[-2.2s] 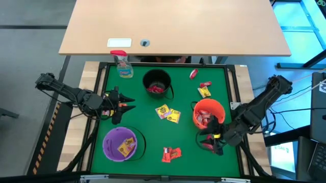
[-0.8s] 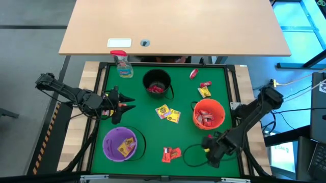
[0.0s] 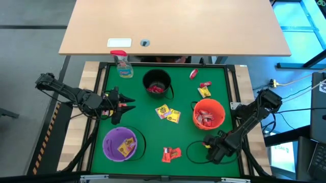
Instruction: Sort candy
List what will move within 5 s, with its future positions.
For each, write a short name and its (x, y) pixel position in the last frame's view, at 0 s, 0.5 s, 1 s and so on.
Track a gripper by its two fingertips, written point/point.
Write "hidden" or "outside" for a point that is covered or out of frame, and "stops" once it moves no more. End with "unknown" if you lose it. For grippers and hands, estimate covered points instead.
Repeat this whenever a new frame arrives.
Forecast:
red candy packet: (206, 141) (205, 143) (205, 143) hidden hidden (179, 131) (168, 112) (161, 94) (165, 71) (160, 72) (159, 84)
robot's right gripper: (211, 151)/(213, 146) (210, 154)/(212, 149) (211, 153)/(212, 152) (208, 156)/(208, 155) (198, 153)/(198, 152) (181, 134)/(181, 133) (167, 114)/(168, 113) (163, 97)/(163, 96) (165, 74)/(165, 74) (160, 76)/(161, 74) (161, 75)/(163, 71)

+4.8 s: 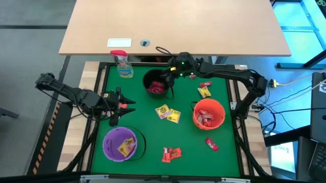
robot's right gripper: (160, 76)/(162, 72) (170, 83)/(171, 80) (185, 110)/(185, 105) (191, 126)/(190, 120) (188, 139)/(186, 134) (199, 142)/(198, 137) (204, 145)/(204, 141) (208, 143)/(209, 139) (210, 146)/(211, 142) (206, 148)/(206, 144) (212, 160)/(213, 156)

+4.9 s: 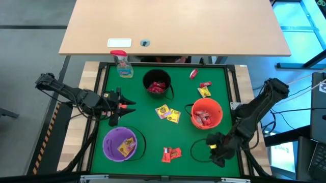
red candy packet: hidden hidden (212, 144) (212, 144) (212, 144) hidden hidden hidden hidden (194, 148) (170, 109)
robot's right gripper: (210, 159)/(211, 154) (212, 158)/(214, 154) (212, 152)/(213, 147) (210, 153)/(211, 148) (212, 153)/(215, 145) (212, 150)/(216, 143) (212, 152)/(216, 145) (212, 153)/(214, 150) (211, 155)/(211, 154) (196, 152)/(197, 150) (170, 115)/(171, 113)

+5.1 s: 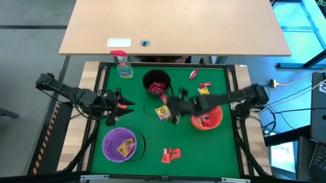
red candy packet: (166, 100) (163, 95) (160, 90) (158, 86) stops
yellow candy packet: (174, 116) (174, 116) (174, 116) (174, 116) (174, 116) (174, 116) hidden hidden hidden (164, 119) (157, 124)
robot's left gripper: (135, 105)/(134, 110) (135, 105)/(134, 110) (135, 105)/(134, 110) (135, 104)/(134, 109) (135, 104)/(134, 110) (135, 104)/(134, 110) (135, 105)/(134, 110) (135, 105)/(134, 111) (135, 105)/(134, 111) (136, 108)/(134, 114) (144, 118)/(142, 124)
robot's right gripper: (168, 104)/(168, 102) (160, 78)/(161, 77) (158, 80)/(162, 74) (162, 97)/(164, 90) (173, 120)/(174, 113) (169, 125)/(171, 116) (172, 121)/(175, 111) (173, 122)/(175, 116) (173, 120)/(174, 118) (164, 123)/(164, 121) (152, 127)/(152, 125)

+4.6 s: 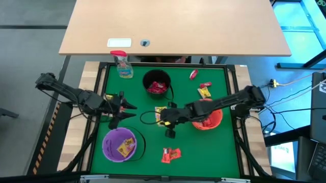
yellow candy packet: (162, 120) (156, 125) (152, 129) (151, 131) (150, 130) (150, 130) (146, 130) (139, 131) (131, 132) (127, 135) (122, 138)
robot's left gripper: (137, 110)/(136, 115) (145, 119)/(143, 126) (149, 121)/(147, 128) (150, 127)/(148, 133) (149, 130)/(146, 136) (149, 129)/(147, 134) (148, 131)/(148, 131) (145, 131)/(145, 131) (129, 130)/(129, 130) (121, 135)/(121, 135) (118, 137)/(118, 137)
robot's right gripper: (160, 123)/(160, 122) (152, 128)/(152, 126) (150, 131)/(150, 129) (149, 131)/(148, 129) (148, 130)/(148, 128) (148, 129)/(148, 127) (149, 130)/(148, 128) (154, 133)/(153, 124) (163, 134)/(162, 125) stops

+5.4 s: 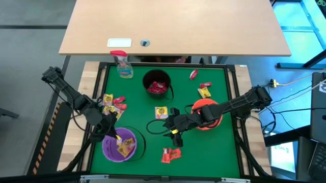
yellow candy packet: (119, 140) (119, 140) (121, 145) (120, 146) stops
robot's left gripper: (117, 138)/(117, 138) (116, 137)/(116, 137) (118, 136)/(116, 140) (118, 136)/(115, 141) (122, 122)/(120, 127) (125, 110)/(125, 116) (126, 106)/(126, 111) (128, 102)/(128, 107) (129, 99)/(130, 103) (129, 98)/(130, 102) (126, 97)/(127, 101)

